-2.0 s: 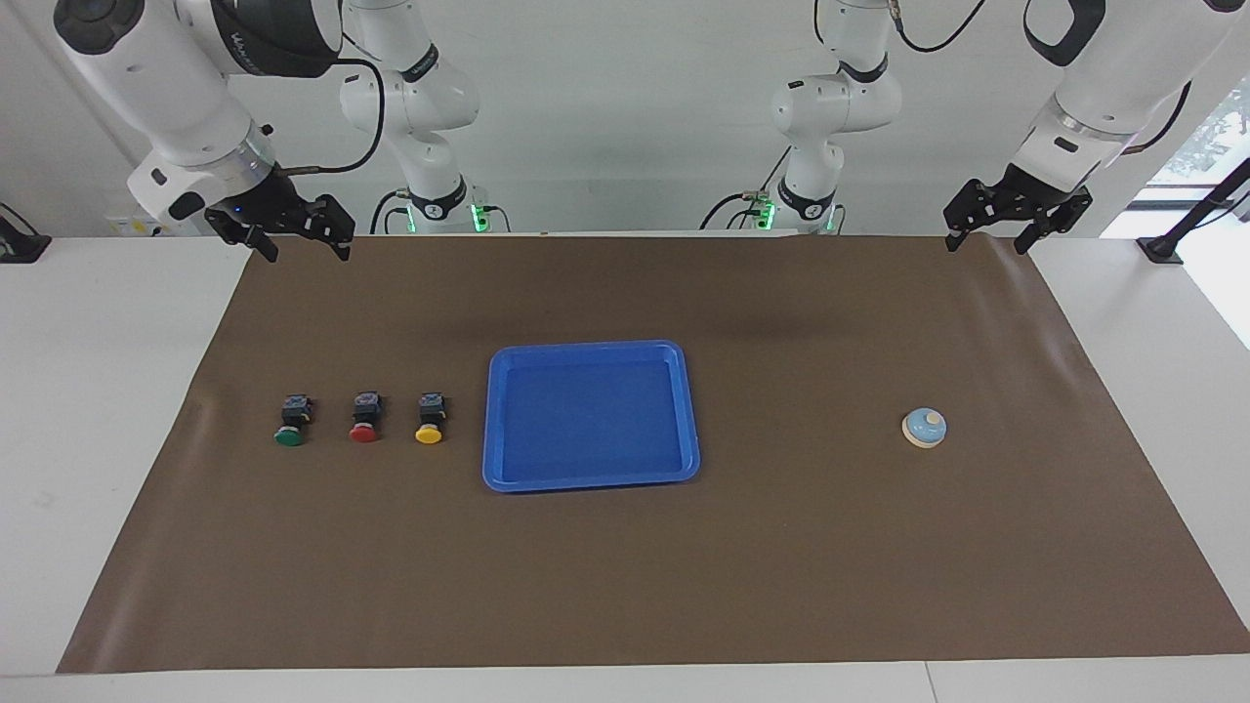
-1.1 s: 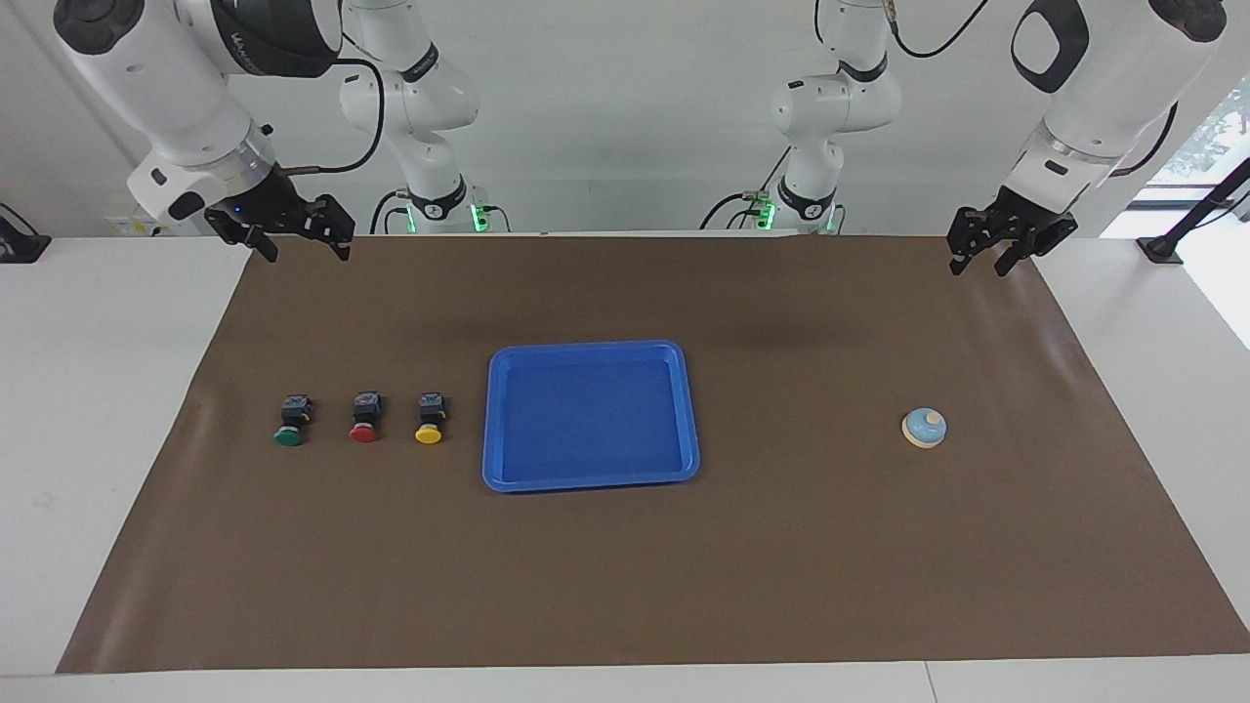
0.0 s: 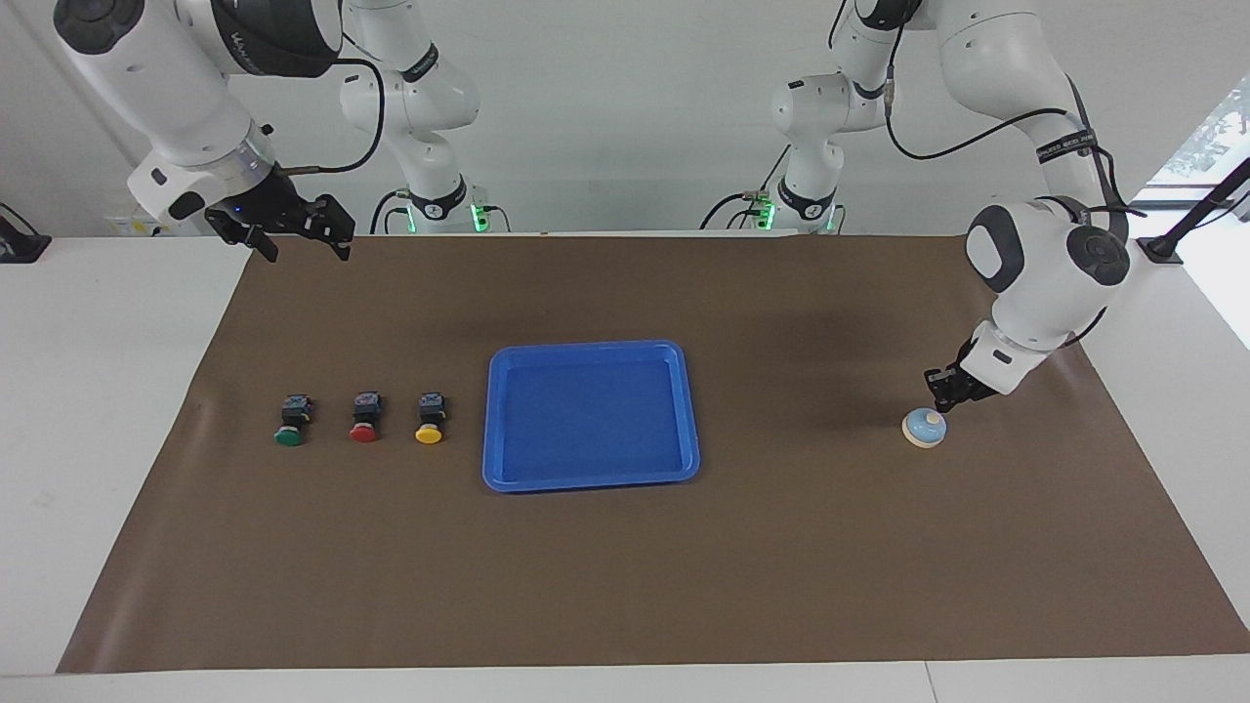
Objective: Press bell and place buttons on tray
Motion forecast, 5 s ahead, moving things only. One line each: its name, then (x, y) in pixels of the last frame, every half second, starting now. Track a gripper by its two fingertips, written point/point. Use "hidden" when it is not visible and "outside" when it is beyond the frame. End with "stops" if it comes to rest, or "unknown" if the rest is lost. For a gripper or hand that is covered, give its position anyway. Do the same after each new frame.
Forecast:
robot's left gripper: (943, 407)/(943, 407) (937, 411)/(937, 411) (932, 416)/(932, 416) (961, 385)/(961, 385) (987, 264)/(1006, 263) (969, 243)/(1030, 241) (968, 245)/(1029, 244) (957, 254)/(1019, 255) stops
robot's right gripper: (276, 255)/(343, 254) (276, 255)/(343, 254) (276, 255)/(343, 254) (276, 255)/(343, 254) (276, 255)/(343, 254) (283, 256)/(351, 253) (314, 332)/(375, 329) (346, 389)/(400, 387) (346, 393)/(396, 392) (349, 403)/(393, 402) (358, 410)/(381, 409)

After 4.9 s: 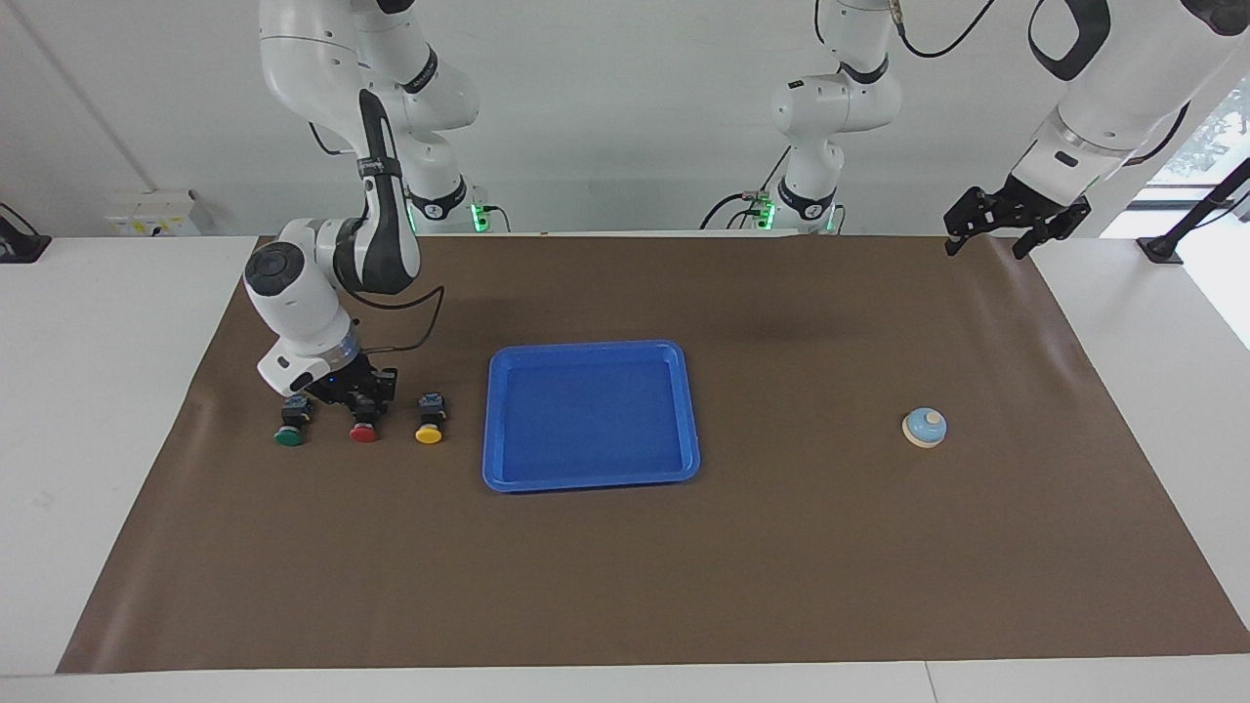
red push button: (365, 416) (390, 409) (504, 411) (542, 416) stops
yellow push button: (430, 418) (430, 418) (430, 418) (430, 418) (430, 418) (430, 418) (430, 418) (433, 420) (542, 407) (593, 423) (590, 424)
robot's right gripper: (355, 410)/(383, 408) (365, 400)/(390, 398) (510, 400)/(534, 396) (535, 411)/(558, 407) (525, 407)/(560, 402) (433, 397)/(490, 391) (409, 411)/(461, 406) (425, 413)/(448, 410) (537, 394)/(561, 390) (582, 421)/(605, 419) (575, 414)/(604, 412)

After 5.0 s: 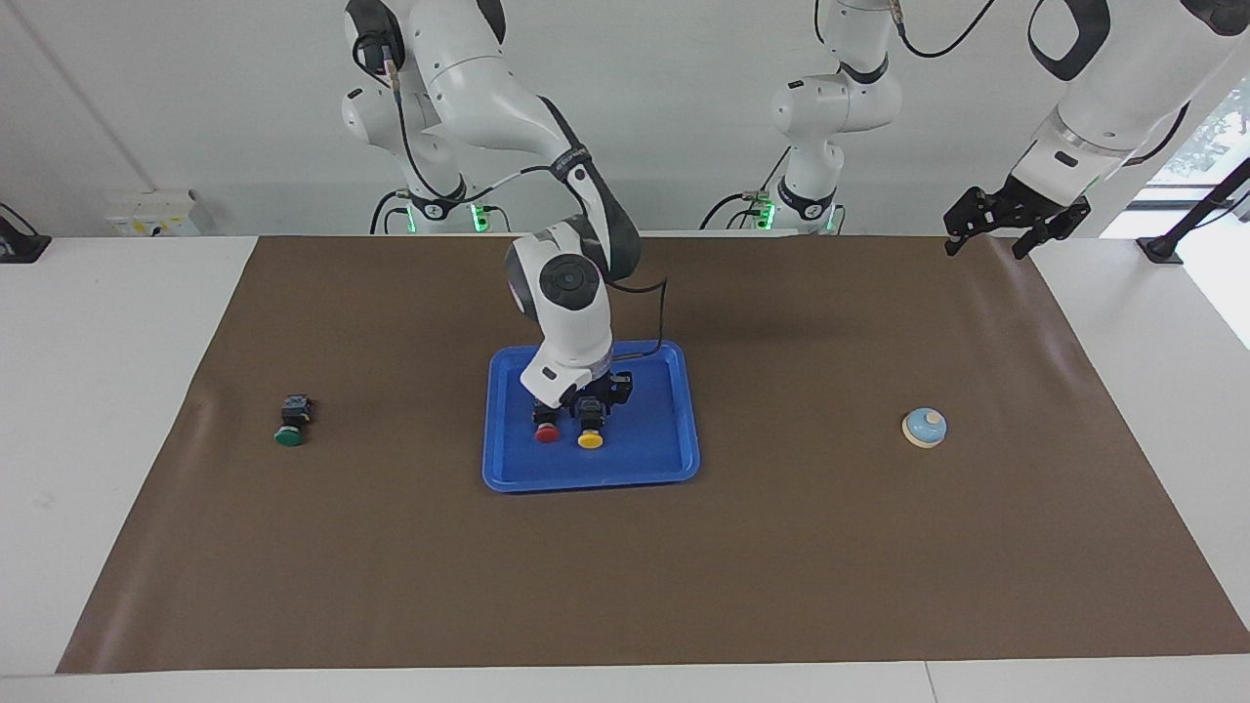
green push button: (293, 420) (293, 420) (293, 420) (291, 420) (334, 417) (528, 399) (628, 403) (639, 414) stops
robot's right gripper: (574, 413)/(605, 411) (410, 426)/(470, 419) (288, 417)/(345, 412) (275, 422)/(326, 413) (310, 418)/(334, 412) (543, 401)/(566, 396) (618, 412)/(639, 407) (611, 411)/(660, 402) (434, 345)/(493, 345) (341, 272)/(403, 271) (311, 274)/(376, 274)

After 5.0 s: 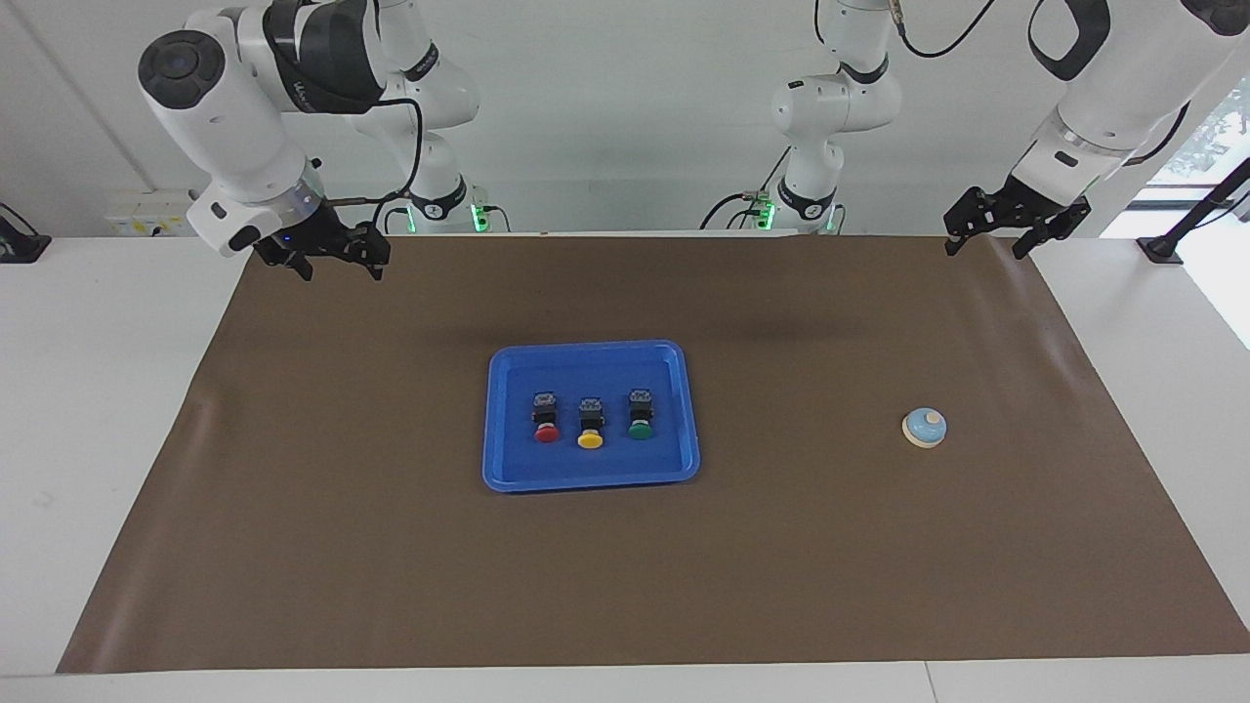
robot's left gripper: (954, 250)/(1017, 252) (954, 250)/(1017, 252) (954, 250)/(1017, 252) (951, 250)/(1013, 253) (987, 292)/(995, 292) (967, 392)/(968, 392) (960, 418)/(960, 418) (956, 424)/(956, 424) (950, 429)/(950, 429) (942, 429)/(943, 429) (967, 408)/(967, 408)
robot's right gripper: (311, 275)/(376, 274) (308, 276)/(374, 275) (307, 272)/(372, 271) (292, 258)/(358, 258) (278, 254)/(345, 256) (278, 252)/(345, 253) (262, 247)/(331, 246) (236, 247)/(304, 251) stops

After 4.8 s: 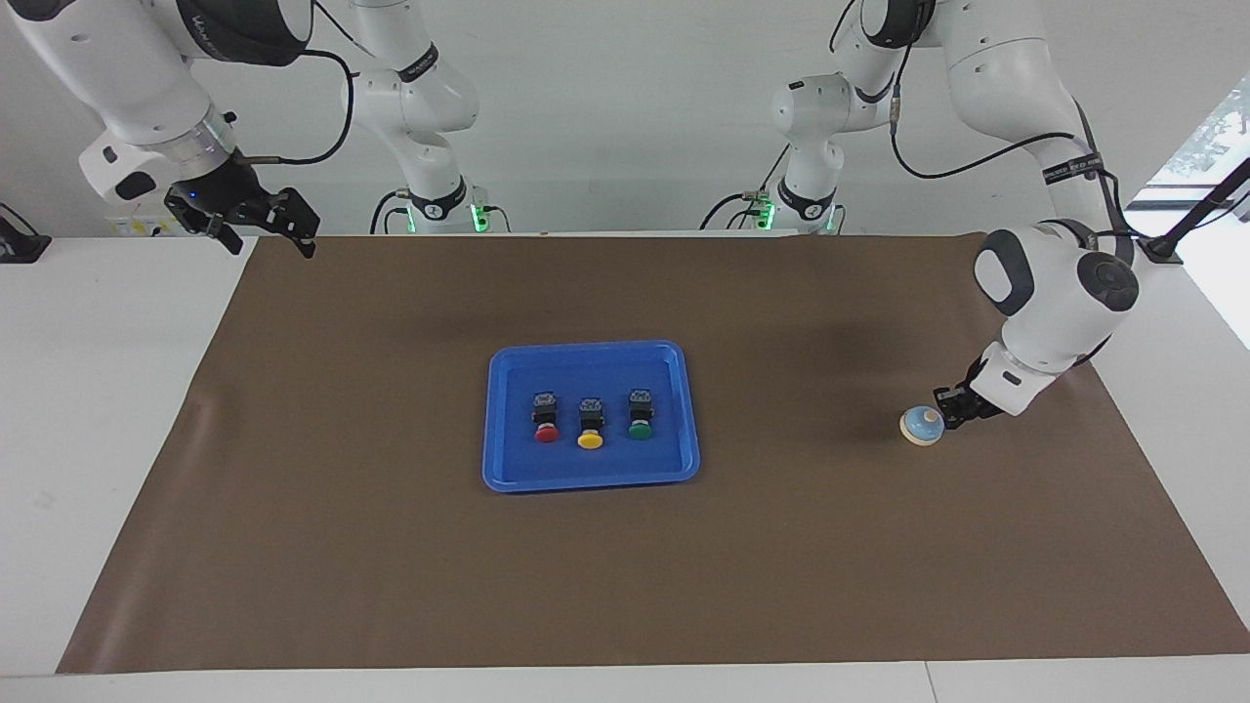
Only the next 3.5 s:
robot's left gripper: (951, 424)/(952, 424) (1004, 351)/(1015, 350) (1002, 262)/(1061, 259) (994, 262)/(1055, 260) (1005, 257)/(1063, 253) (1008, 256)/(1066, 252) (1005, 256)/(1064, 252) (992, 247)/(1052, 246)

